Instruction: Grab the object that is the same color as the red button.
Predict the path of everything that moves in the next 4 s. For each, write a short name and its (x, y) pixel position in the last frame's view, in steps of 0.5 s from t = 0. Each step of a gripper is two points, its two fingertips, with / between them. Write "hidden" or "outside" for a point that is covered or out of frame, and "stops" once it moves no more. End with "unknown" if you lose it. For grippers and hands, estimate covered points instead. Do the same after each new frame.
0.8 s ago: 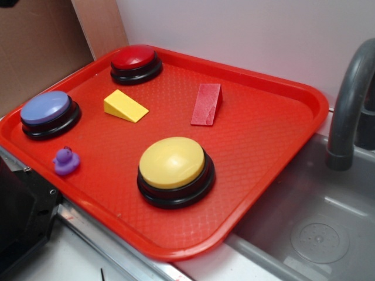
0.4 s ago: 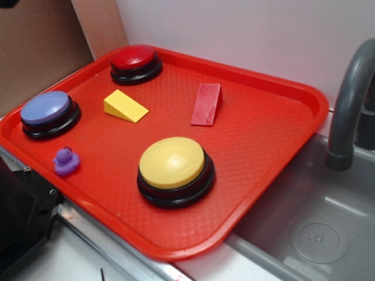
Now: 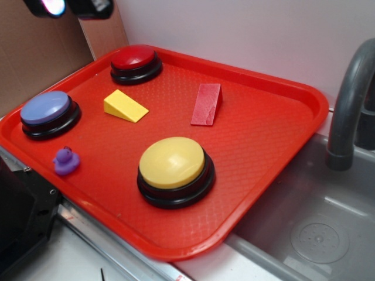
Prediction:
red wedge block: (207, 104) (207, 104) (207, 104) (207, 104) (207, 104) (207, 104) (206, 105) (191, 100) (116, 56)
robot's right gripper: (66, 17)/(103, 17) (80, 20)/(121, 18) (117, 43)/(164, 43) (153, 69)/(199, 68) (180, 84)/(224, 86) (188, 102)/(229, 104) (196, 103)/(231, 105) (189, 102)/(219, 103) (120, 55)/(149, 52)

